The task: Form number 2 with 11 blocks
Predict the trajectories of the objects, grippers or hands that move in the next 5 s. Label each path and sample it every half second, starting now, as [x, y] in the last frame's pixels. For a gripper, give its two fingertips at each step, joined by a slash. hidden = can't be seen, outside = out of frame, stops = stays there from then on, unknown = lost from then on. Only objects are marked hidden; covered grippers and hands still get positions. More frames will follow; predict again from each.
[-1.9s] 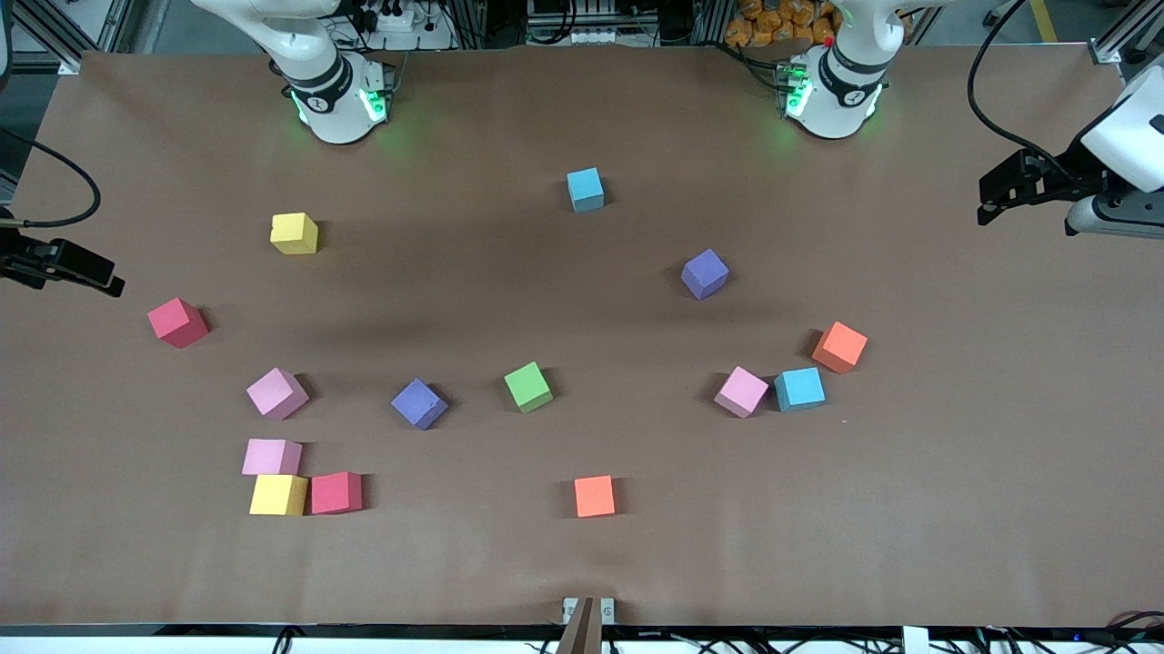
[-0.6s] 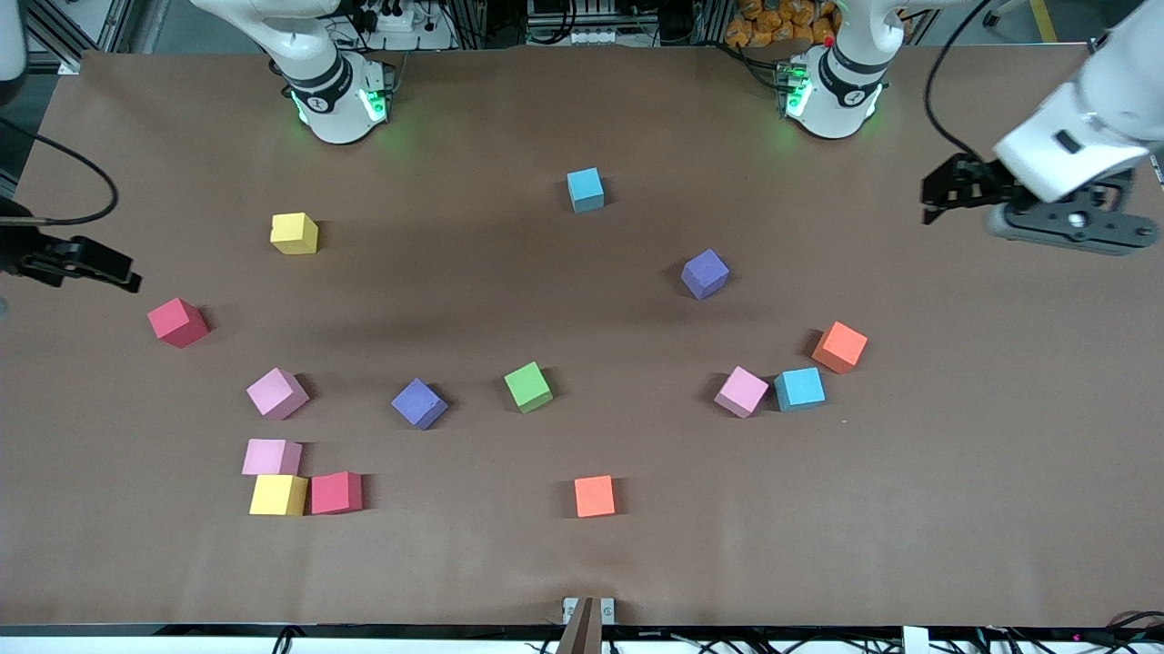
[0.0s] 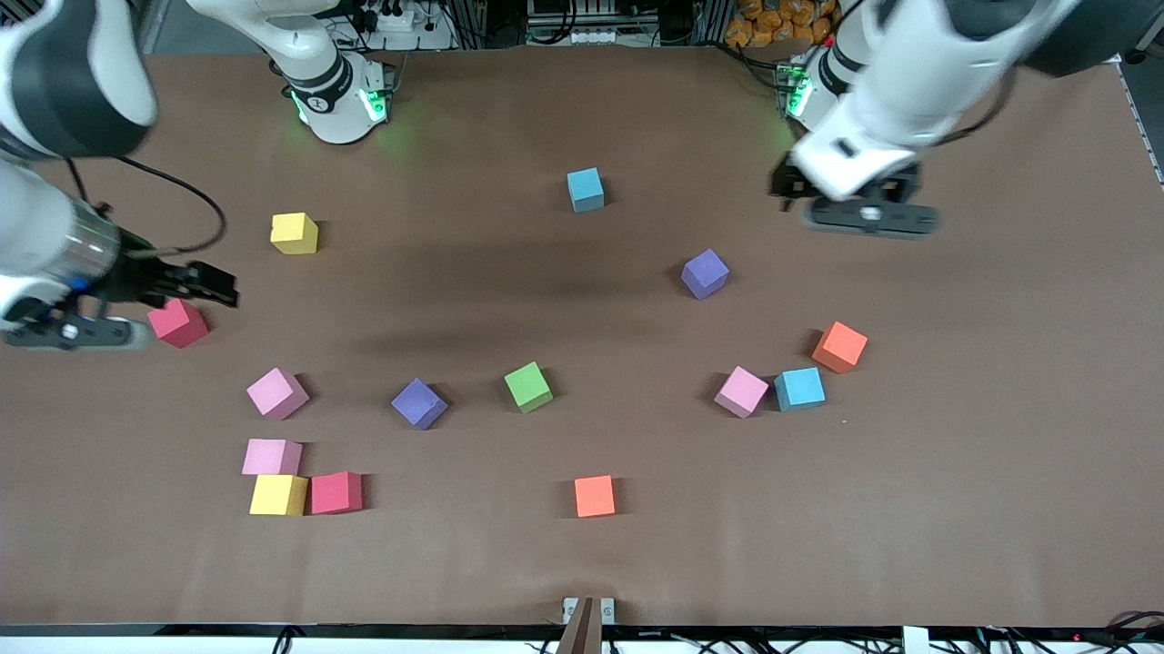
robot's left gripper: [788, 207]/[858, 214] [643, 203]/[700, 217] [586, 192]/[635, 197] [565, 203]/[609, 192] [552, 201]/[592, 186] [555, 195]/[596, 179] [558, 197]/[598, 181] [561, 195]/[602, 179] [564, 195]/[600, 181] stops
robot's right gripper: [167, 302]/[233, 301] [271, 349]/[332, 342] [342, 383]/[397, 368] [379, 422]/[426, 395] [396, 424]/[439, 395] [400, 426]/[442, 397] [401, 422]/[442, 394] [408, 419]/[438, 398] [408, 420]/[435, 403] [402, 418]/[429, 401] [389, 401]/[419, 385]

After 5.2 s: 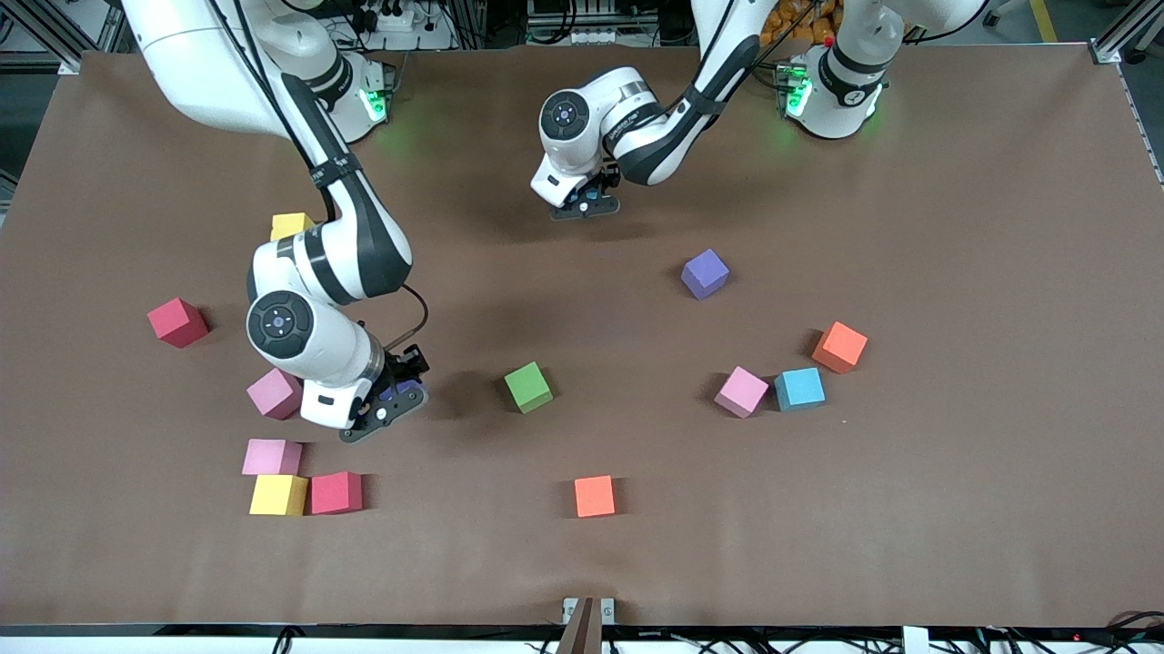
purple block: [404, 391] [418, 373] [461, 342] [499, 309] [517, 277] [532, 244] [539, 215] [546, 203] [550, 200] stops
robot's left gripper: [570, 193]/[599, 189] [554, 189]/[598, 179] [608, 247]/[653, 227] [711, 308]/[752, 279] [707, 306]/[745, 276] [693, 294]/[730, 266] [694, 293]/[730, 265] [689, 297]/[723, 268] [686, 295]/[711, 274] [689, 299]/[707, 282] [690, 302]/[708, 285]
robot's right gripper: [387, 397]/[417, 380] [405, 384]/[430, 361] [440, 364]/[462, 338] [495, 322]/[511, 295] [535, 280]/[545, 254] [525, 255]/[531, 228] [538, 224]/[542, 199] [545, 215]/[549, 190] stops

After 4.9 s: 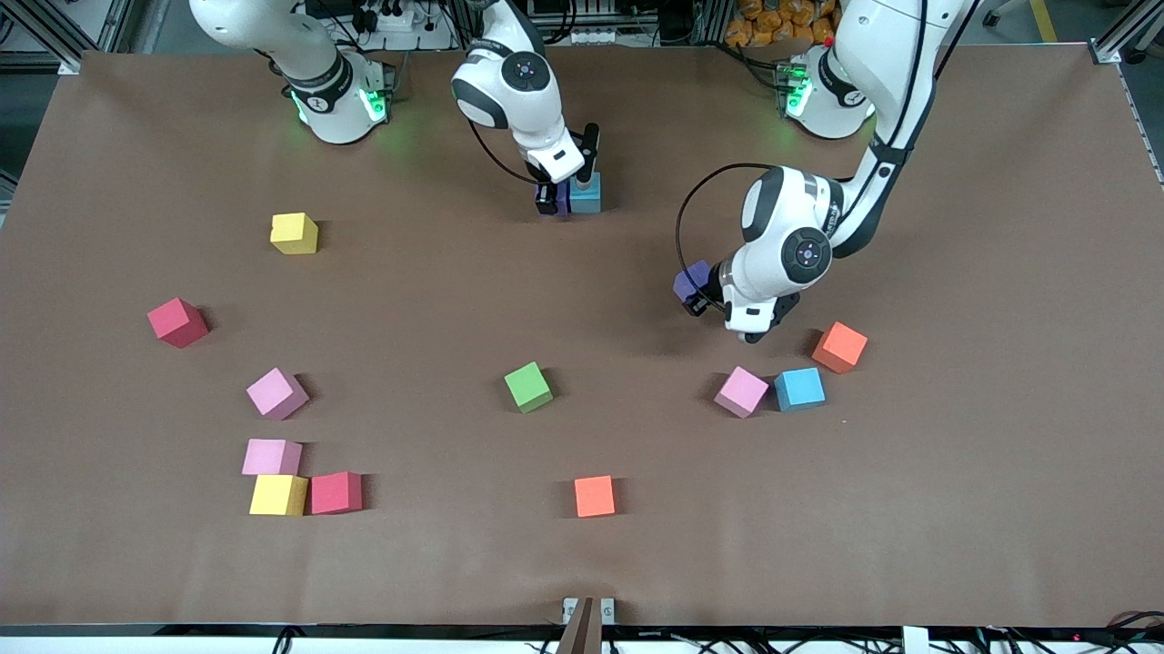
purple block: [695, 282] [698, 285] [698, 286] [696, 287] [691, 285] [669, 274] [633, 241] [634, 239] [647, 232] [651, 217] [647, 202]
robot's left gripper: [689, 302]/[708, 285] [693, 305]/[711, 287] [692, 306]/[711, 289] [692, 306]/[710, 289] [690, 308]/[705, 288] [667, 294]/[678, 271] [636, 256]/[641, 230] [639, 256]/[643, 230] [654, 249]/[658, 223] [653, 233]/[655, 207] [656, 222]/[658, 196]
robot's right gripper: [553, 211]/[557, 187] [555, 210]/[559, 187] [556, 210]/[561, 186] [557, 215]/[565, 178] [556, 214]/[564, 177] [538, 209]/[547, 169] [491, 231]/[515, 188] [367, 320]/[412, 282] [280, 403]/[335, 375] [290, 454]/[345, 434] [312, 466]/[363, 455]

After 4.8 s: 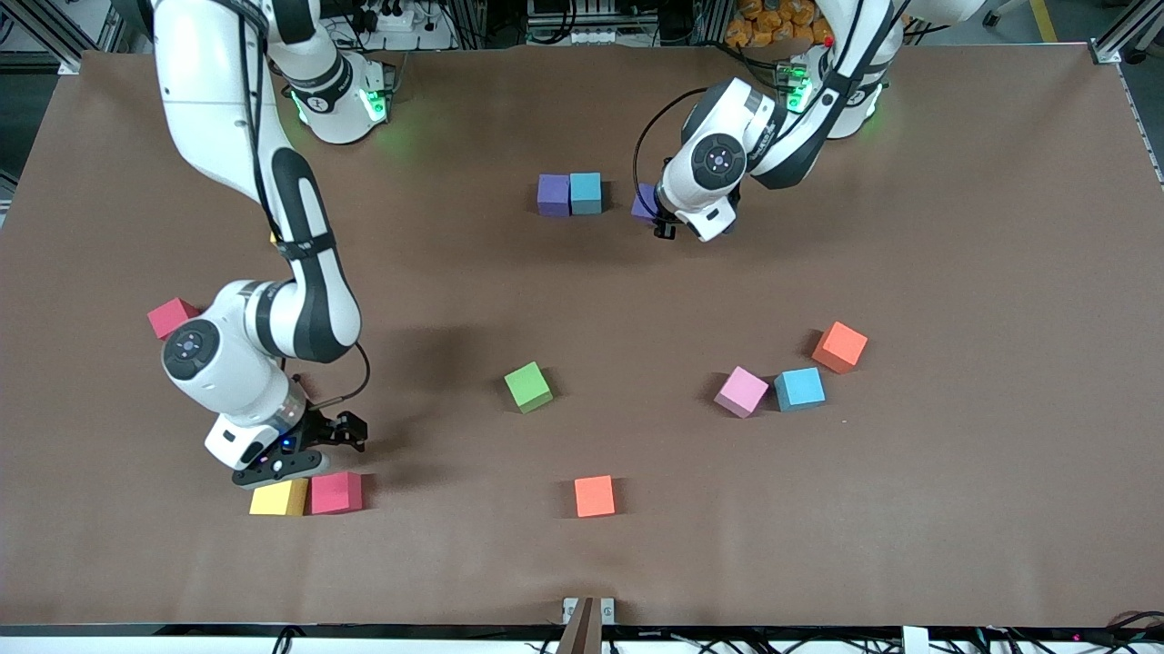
purple block: [649, 203] [642, 199] [634, 194] [626, 189] [620, 193] stops
red block: [337, 492] [337, 492] [337, 492] [337, 492] [342, 494] [350, 493] [363, 486] [375, 479] [400, 467] [412, 462] [430, 453]
robot's left gripper: [656, 222]/[659, 196] [652, 215]/[655, 190] [637, 199]/[640, 174] [631, 204]/[631, 179] [627, 209]/[625, 185] [627, 208]/[626, 184] [628, 209]/[626, 186] [627, 211]/[625, 187] [626, 213]/[623, 190] [621, 210]/[619, 186] [619, 212]/[617, 181]
robot's right gripper: [308, 460]/[359, 448] [311, 487]/[362, 474] [305, 502]/[357, 488] [313, 505]/[364, 492] [324, 507]/[357, 499] [333, 505]/[364, 497] [347, 501]/[377, 491] [354, 495]/[383, 484] [385, 484]/[415, 474] [401, 473]/[431, 464] [413, 468]/[444, 458]

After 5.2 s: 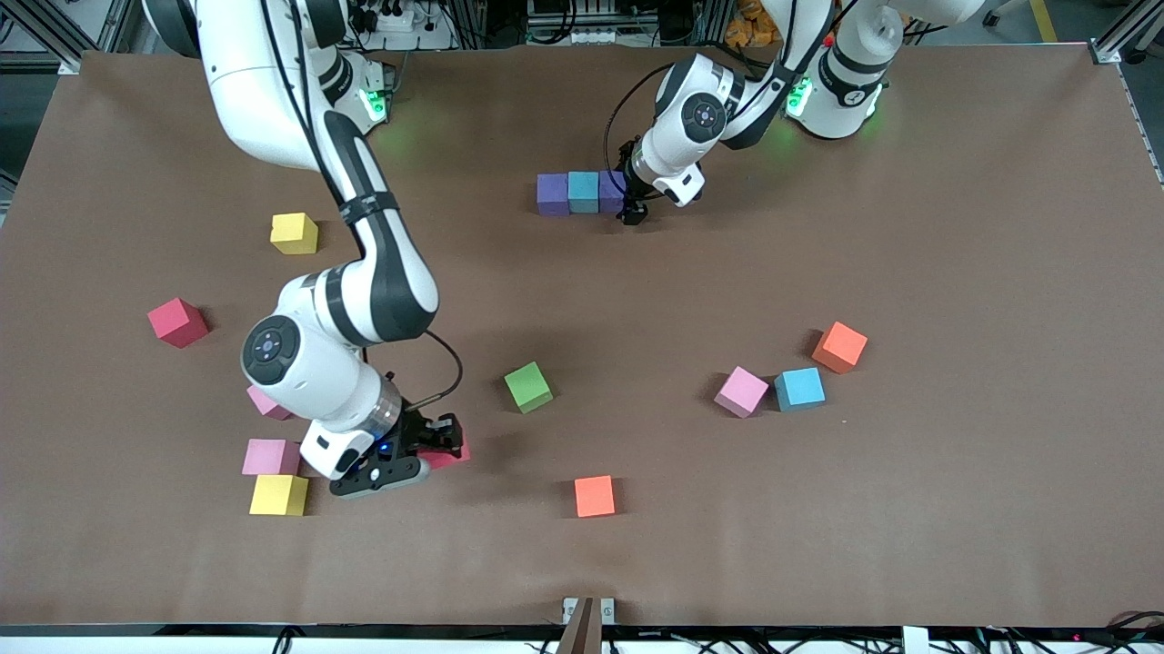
red block: [442, 447] [453, 423] [458, 388] [460, 368] [505, 341] [543, 319] [567, 291] [588, 265] [605, 254] [609, 245] [610, 236]
robot's left gripper: [619, 216]/[615, 175] [618, 216]/[614, 175] [605, 201]/[604, 160] [617, 204]/[618, 160] [662, 248]/[674, 200] [716, 306]/[749, 269] [730, 342]/[778, 324] [734, 364]/[788, 363] [722, 374]/[772, 387] [722, 373]/[770, 394] [722, 375]/[766, 402]
robot's right gripper: [426, 462]/[457, 453] [442, 434]/[474, 428] [440, 398]/[474, 394] [441, 377]/[477, 373] [478, 347]/[514, 346] [522, 327]/[558, 327] [562, 294]/[595, 293] [575, 270]/[605, 268] [593, 258]/[621, 257] [598, 243]/[625, 243] [596, 238]/[622, 238]

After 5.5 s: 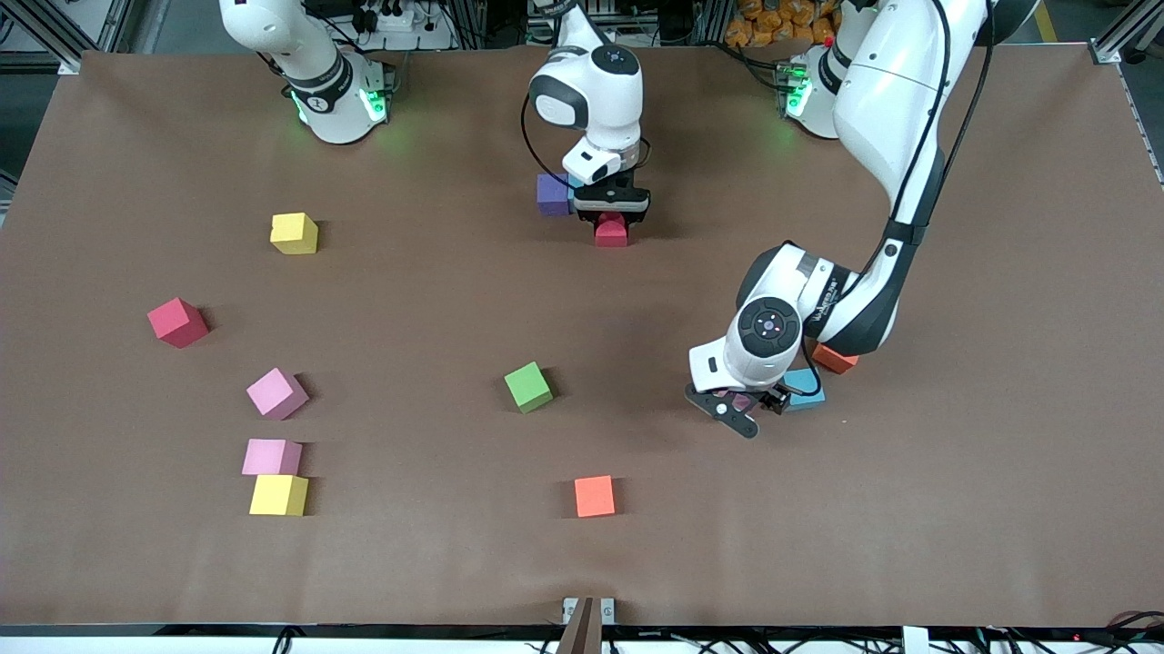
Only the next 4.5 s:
pink block: [740, 392] [740, 392] [740, 392] [740, 392] [732, 386] [717, 371] hidden hidden hidden hidden
robot's left gripper: [719, 375]/[762, 403] [717, 377]/[759, 405] [713, 381]/[755, 408] [715, 387]/[750, 405] [710, 387]/[743, 395] [685, 367]/[719, 368] [655, 343]/[688, 340] [635, 316]/[666, 312] [619, 297]/[650, 294] [616, 278]/[647, 276]
robot's right gripper: [599, 232]/[625, 233] [601, 228]/[627, 229] [601, 227]/[628, 228] [590, 223]/[634, 225] [591, 230]/[636, 232] [583, 250]/[630, 250] [525, 315]/[577, 311] [413, 391]/[469, 384] [322, 421]/[376, 398] [250, 423]/[295, 386]

